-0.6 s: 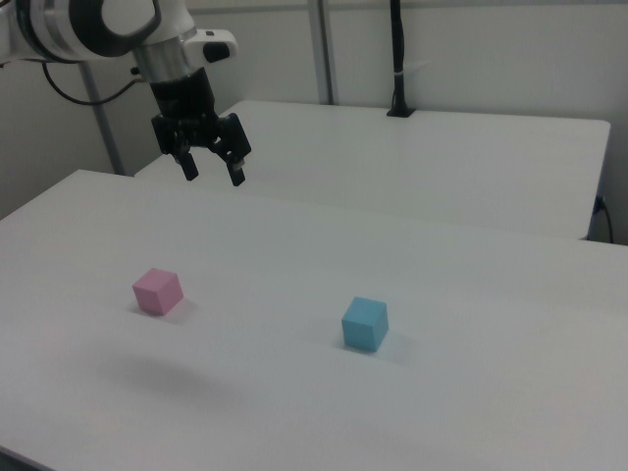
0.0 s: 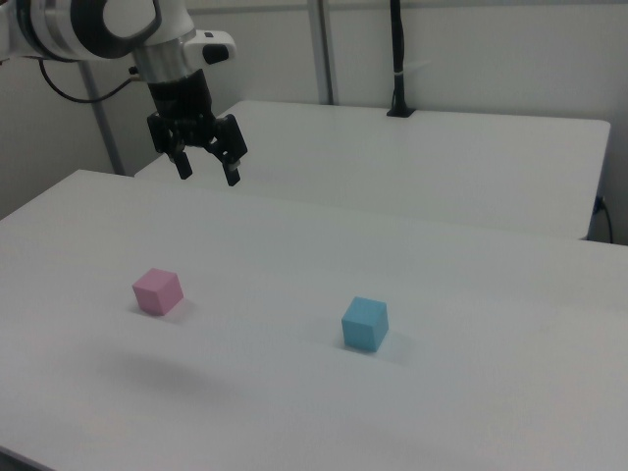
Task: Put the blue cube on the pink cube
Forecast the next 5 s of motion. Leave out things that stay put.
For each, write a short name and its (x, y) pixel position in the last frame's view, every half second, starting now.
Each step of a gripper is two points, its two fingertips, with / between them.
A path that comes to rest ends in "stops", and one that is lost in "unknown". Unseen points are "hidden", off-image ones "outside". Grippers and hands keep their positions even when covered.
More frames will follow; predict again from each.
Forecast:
blue cube: (365, 325) (365, 325) (365, 325) (365, 325) (365, 325) (365, 325) (360, 315) (353, 303) (345, 291) (239, 255) (164, 237)
black robot gripper: (186, 177)/(234, 184) (200, 185)/(250, 190) (213, 193)/(266, 197) (232, 207)/(287, 211) (280, 248)/(330, 256) (327, 288)/(372, 300) (333, 290)/(373, 302) (332, 285)/(365, 296) (329, 279)/(356, 290) (223, 241)/(248, 253) (150, 222)/(173, 234)

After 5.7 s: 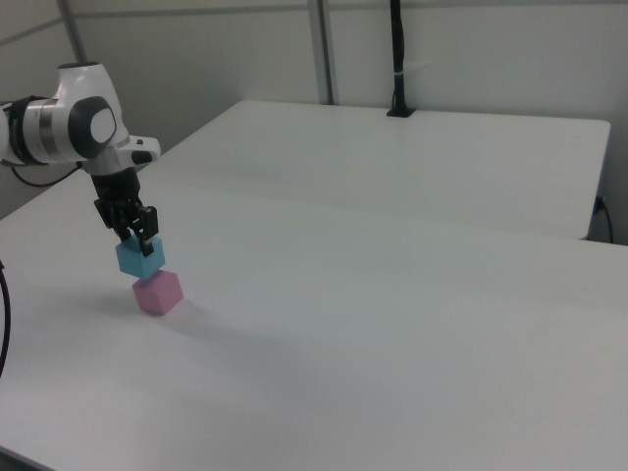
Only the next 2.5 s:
blue cube: (140, 257) (146, 261) (151, 265) stops
black robot gripper: (127, 241)/(148, 254) (132, 246)/(156, 259) (138, 244)/(164, 258) (146, 215)/(174, 226) (158, 189)/(190, 198) (186, 173)/(229, 183)

